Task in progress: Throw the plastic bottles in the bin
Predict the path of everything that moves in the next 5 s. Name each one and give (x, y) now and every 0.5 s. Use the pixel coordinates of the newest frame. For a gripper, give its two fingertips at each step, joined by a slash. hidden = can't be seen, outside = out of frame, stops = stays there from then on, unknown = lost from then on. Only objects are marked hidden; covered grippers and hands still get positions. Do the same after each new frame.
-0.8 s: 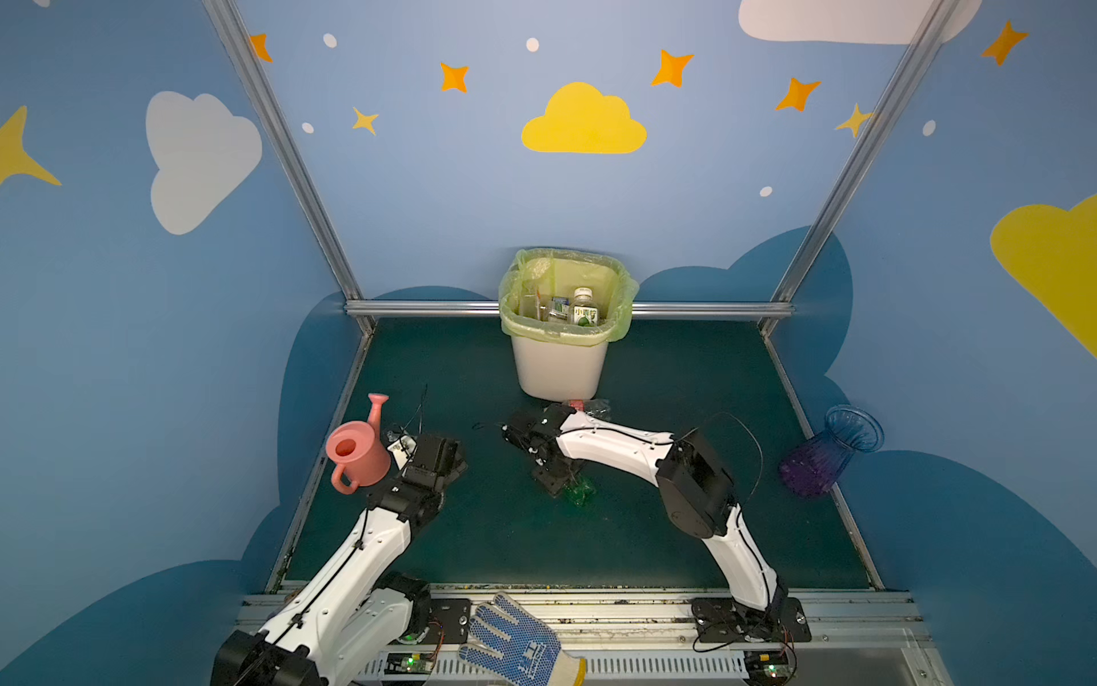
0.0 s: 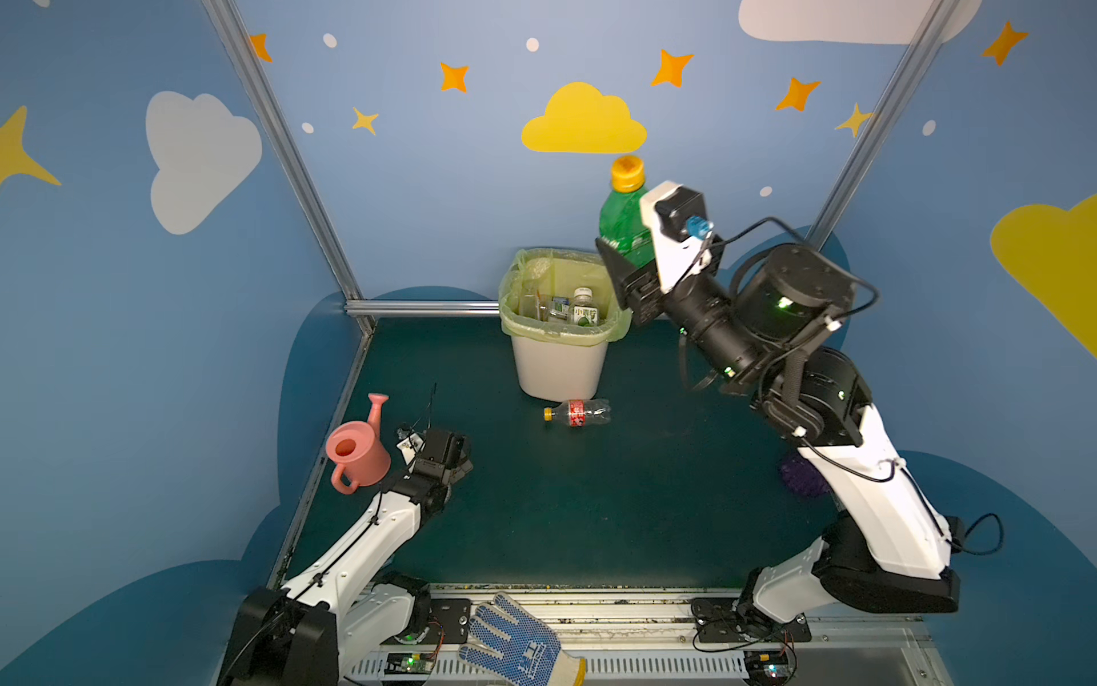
green plastic bottle: (626, 225) (567, 310) stops
clear bottle with red label: (579, 413) (579, 413) (579, 413) (579, 413) (579, 413) (579, 413) (580, 414) (586, 417) (596, 418) (685, 326) (678, 234)
left gripper: (463, 453)/(471, 468) (468, 448)/(477, 461) (473, 447)/(482, 461) (478, 446)/(488, 460) (498, 444)/(508, 462) (511, 445)/(518, 464) (513, 448)/(518, 466) (511, 448)/(517, 467) (507, 449)/(513, 468) (493, 443)/(501, 461) (486, 441)/(495, 457)
right gripper: (598, 242)/(644, 230) (555, 290)/(571, 312) (656, 222)/(668, 281) (617, 366)/(623, 394) (615, 405)/(634, 427) (593, 403)/(610, 441) (583, 400)/(603, 437) (591, 400)/(608, 433) (601, 402)/(617, 431) (681, 310)/(693, 341) (669, 220)/(678, 255)

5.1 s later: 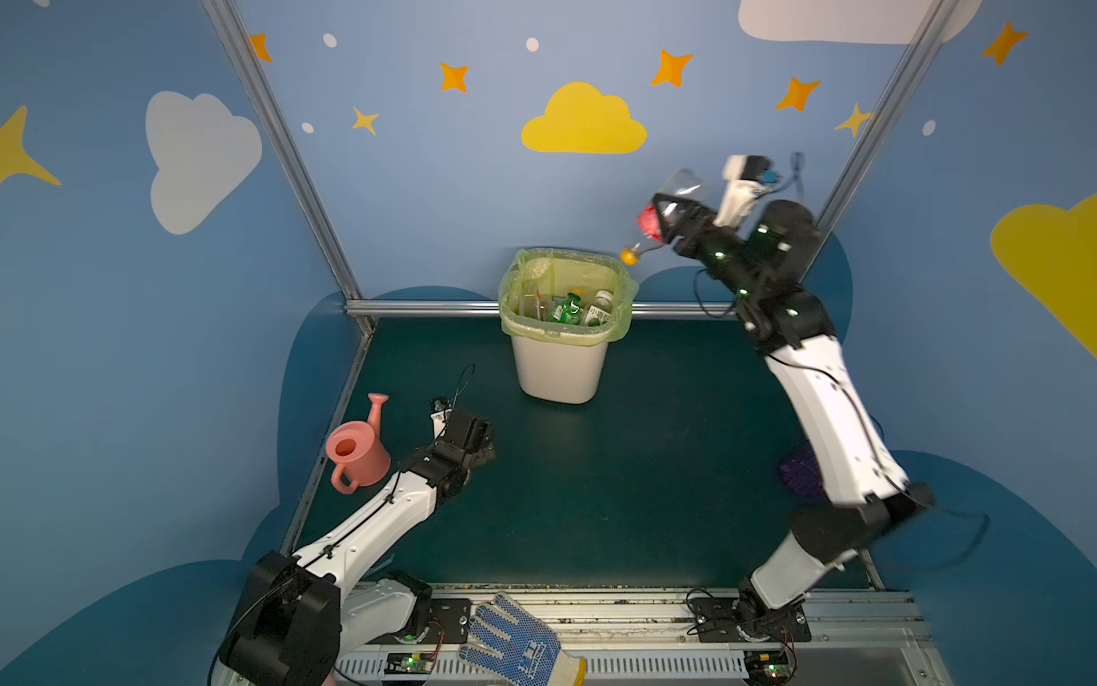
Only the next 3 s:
clear bottle with red label: (663, 213) (562, 276) stops
left gripper: (485, 441)/(494, 456) (483, 442)/(492, 458) (477, 441)/(487, 455) (450, 434)/(467, 442) (418, 430)/(449, 431) (401, 435)/(450, 424) (387, 439)/(451, 418)
right gripper: (655, 199)/(663, 235) (610, 265)/(623, 294) (686, 284)/(692, 325) (677, 403)/(680, 429) (692, 425)/(699, 451) stops

